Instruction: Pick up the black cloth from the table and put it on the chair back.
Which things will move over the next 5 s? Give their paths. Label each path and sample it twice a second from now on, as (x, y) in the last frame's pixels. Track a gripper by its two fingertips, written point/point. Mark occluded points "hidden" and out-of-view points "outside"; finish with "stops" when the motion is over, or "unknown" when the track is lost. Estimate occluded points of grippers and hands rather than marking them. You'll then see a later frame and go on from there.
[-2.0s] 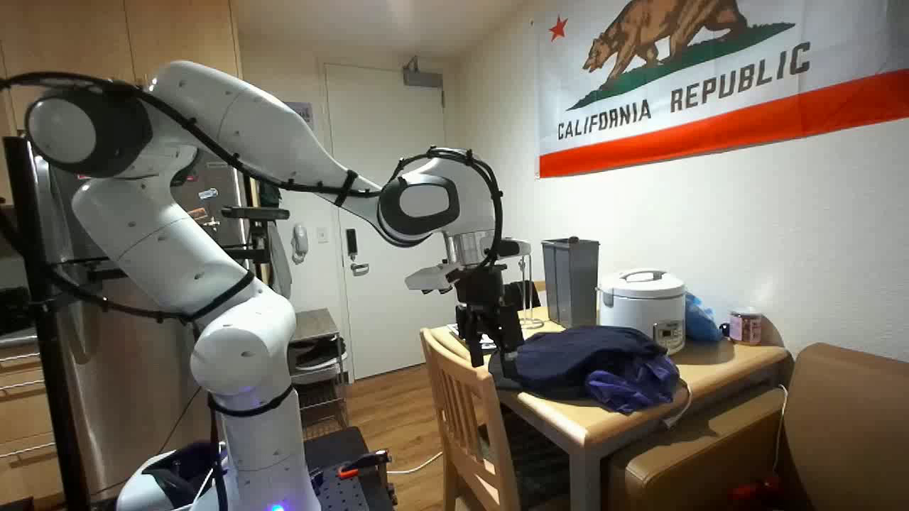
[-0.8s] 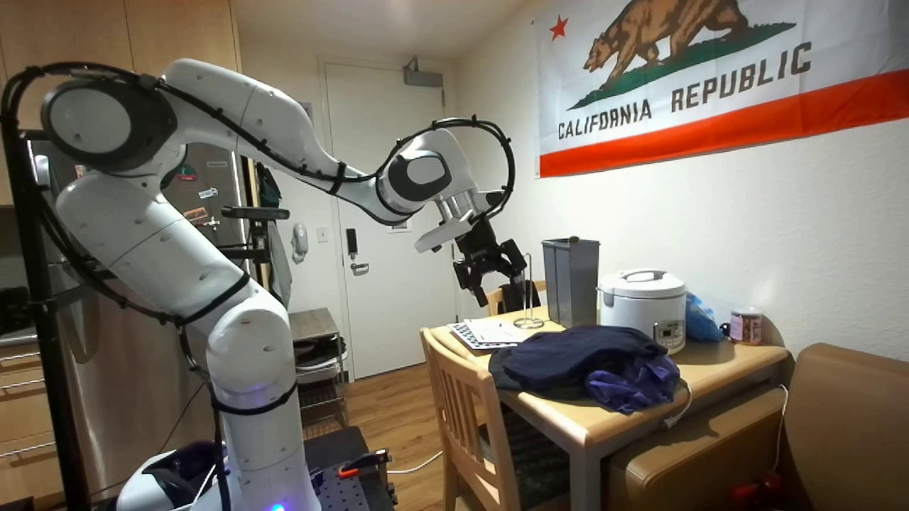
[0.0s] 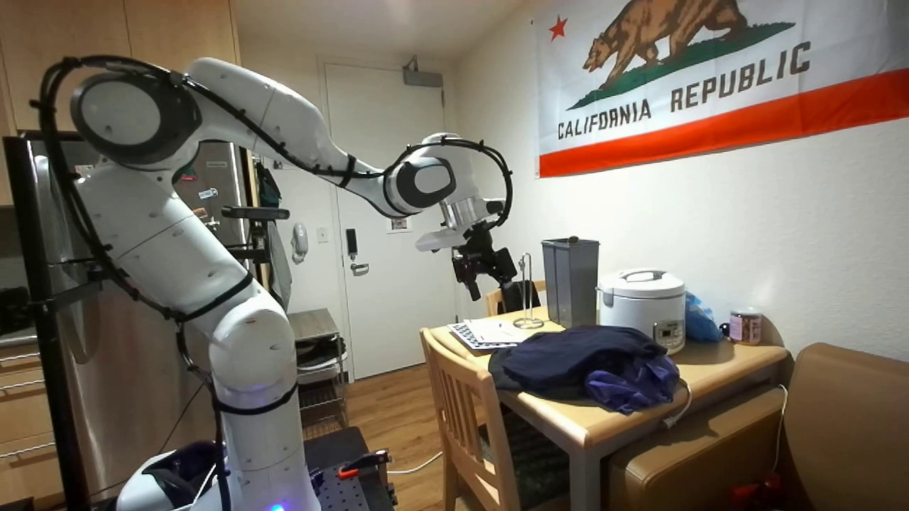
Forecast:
gripper: (510, 298)/(479, 299) (500, 283)/(475, 281) (499, 288)/(475, 284) (487, 296)/(471, 285) (492, 304)/(479, 291) (496, 306)/(489, 291) (511, 335)/(514, 317) (526, 359)/(535, 340) (524, 349)/(532, 330) (519, 354)/(527, 336) (525, 346)/(532, 328)

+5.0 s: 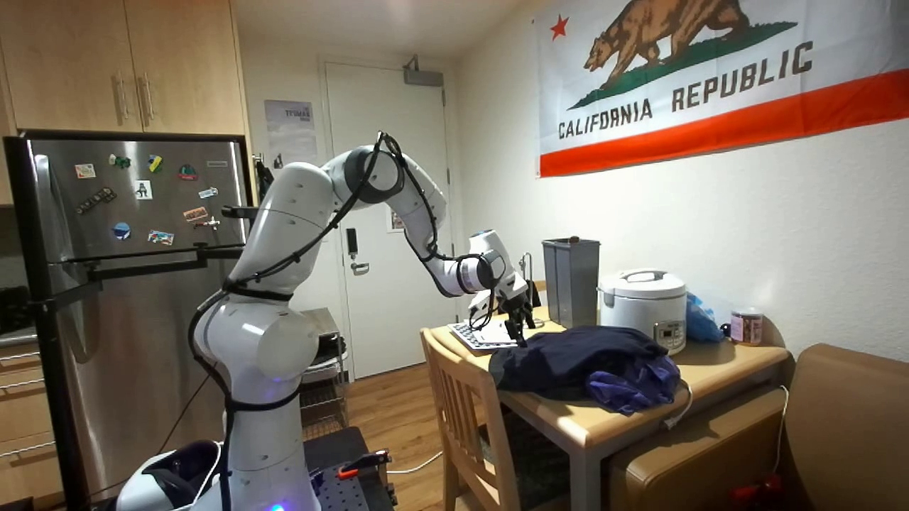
black cloth: (572, 358) (572, 358) (572, 358) (572, 358) (572, 358) (567, 352) (552, 348) (538, 349) (526, 350) (517, 352) (512, 352)
gripper: (525, 346)/(532, 328) (523, 351)/(530, 335) (530, 364)/(537, 349) (535, 364)/(537, 358) (537, 351)/(538, 351) (529, 323)/(529, 322) (507, 313)/(507, 313) (485, 301)/(485, 300) (472, 295)/(472, 295) (461, 291)/(461, 290) (451, 287)/(451, 287)

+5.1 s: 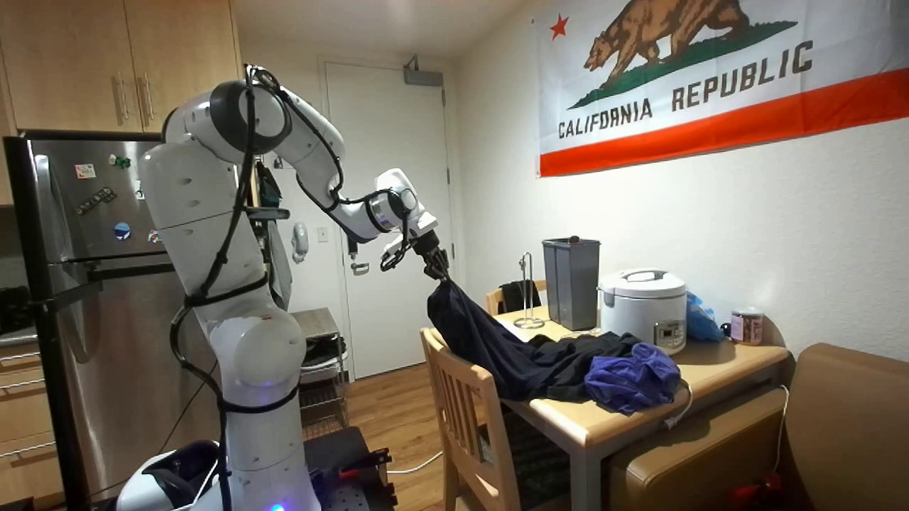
black cloth: (511, 352) (508, 351) (506, 352) (505, 355) (503, 360) (499, 364) (497, 366) stops
gripper: (449, 286)/(450, 286) (445, 283)/(445, 283) (439, 283)/(439, 283) (431, 296)/(432, 295) (413, 321)/(414, 320) (398, 344)/(398, 344) (391, 356)/(392, 355) (390, 360)/(390, 360) (397, 360)/(397, 360) (396, 361)/(397, 361) (386, 373)/(387, 372)

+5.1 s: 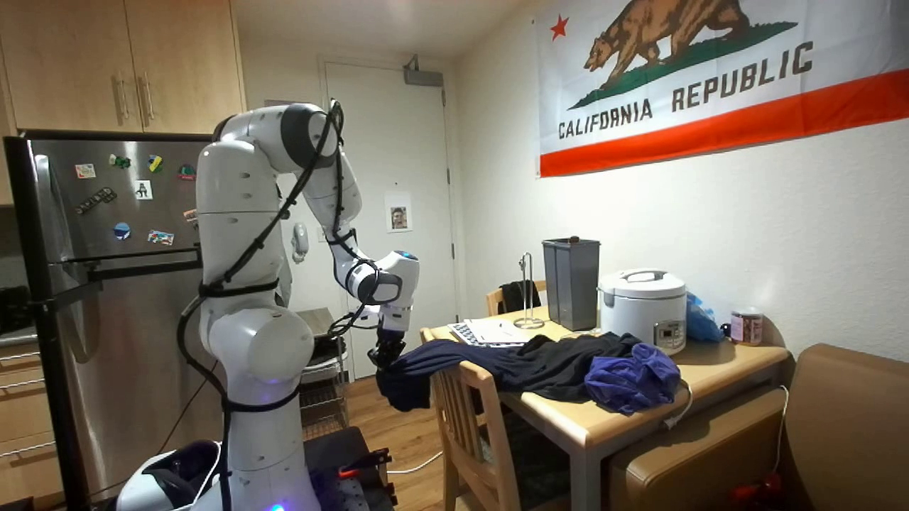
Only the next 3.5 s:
black cloth: (491, 369) (499, 370) (510, 369) stops
gripper: (383, 377)/(383, 377) (378, 386)/(381, 385) (371, 387)/(387, 378) (379, 376)/(402, 361) (402, 357)/(424, 337) (411, 364)/(436, 342) (402, 371)/(429, 350) unknown

